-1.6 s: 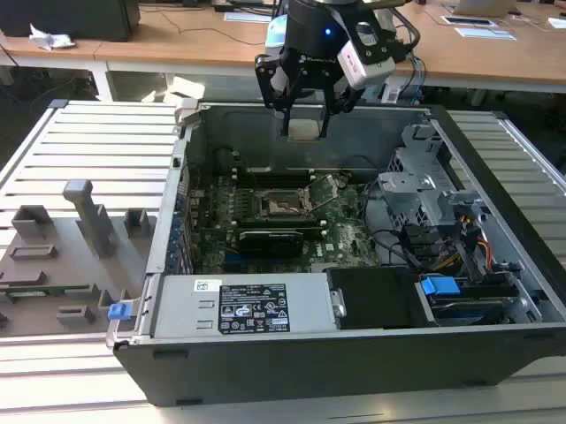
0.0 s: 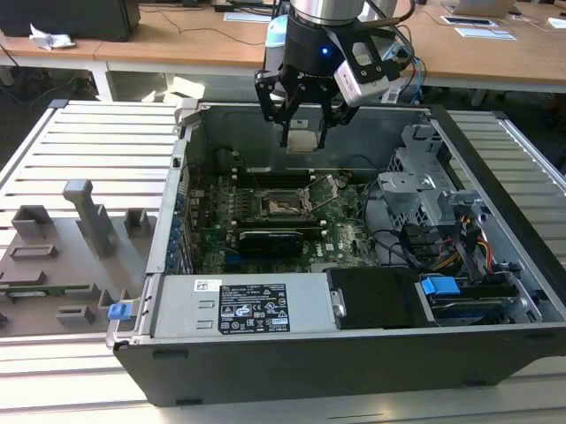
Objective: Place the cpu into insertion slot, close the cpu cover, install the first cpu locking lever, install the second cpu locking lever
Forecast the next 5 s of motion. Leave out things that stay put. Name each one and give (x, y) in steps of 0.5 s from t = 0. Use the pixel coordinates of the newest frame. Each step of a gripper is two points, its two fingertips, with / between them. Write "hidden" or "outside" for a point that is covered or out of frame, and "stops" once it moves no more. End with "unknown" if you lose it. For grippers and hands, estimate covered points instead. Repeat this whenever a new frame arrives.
silver CPU chip: (302, 141) (302, 145) (301, 149) (301, 153) (300, 157) (300, 160) (299, 163) (299, 167) (298, 170) (298, 174) (297, 175)
gripper: (317, 147)/(286, 145) (316, 152)/(285, 151) (315, 156)/(285, 155) (315, 158)/(285, 157) (314, 162)/(284, 161) (314, 165)/(284, 164) (313, 168)/(284, 167) (313, 171)/(284, 170) (312, 175)/(283, 174) (311, 178)/(283, 177) (311, 180)/(283, 179)

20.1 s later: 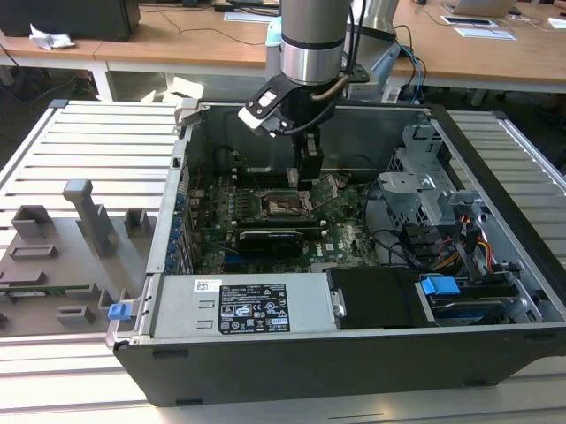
silver CPU chip: (301, 178) (301, 178) (302, 178) (301, 178) (300, 178) (297, 178) (290, 178) (279, 178) (275, 179) stops
gripper: (304, 190)/(301, 172) (303, 190)/(301, 172) (303, 191)/(302, 173) (303, 190)/(301, 172) (303, 190)/(298, 172) (302, 190)/(297, 172) (289, 190)/(285, 172) (281, 190)/(278, 172) (277, 190)/(274, 172) stops

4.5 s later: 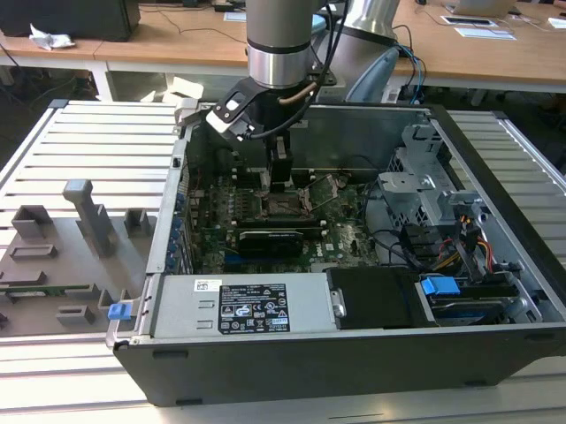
silver CPU chip: (274, 180) (274, 181) (274, 182) (274, 183) (274, 184) (274, 185) (274, 185) (277, 189) (281, 193) (283, 196) (284, 200)
gripper: (277, 193)/(274, 174) (277, 194)/(274, 176) (277, 195)/(274, 177) (276, 196)/(273, 178) (276, 197)/(273, 179) (276, 197)/(273, 179) (276, 198)/(273, 180) (277, 201)/(274, 183) (280, 205)/(277, 187) (284, 210)/(281, 192) (284, 212)/(282, 194)

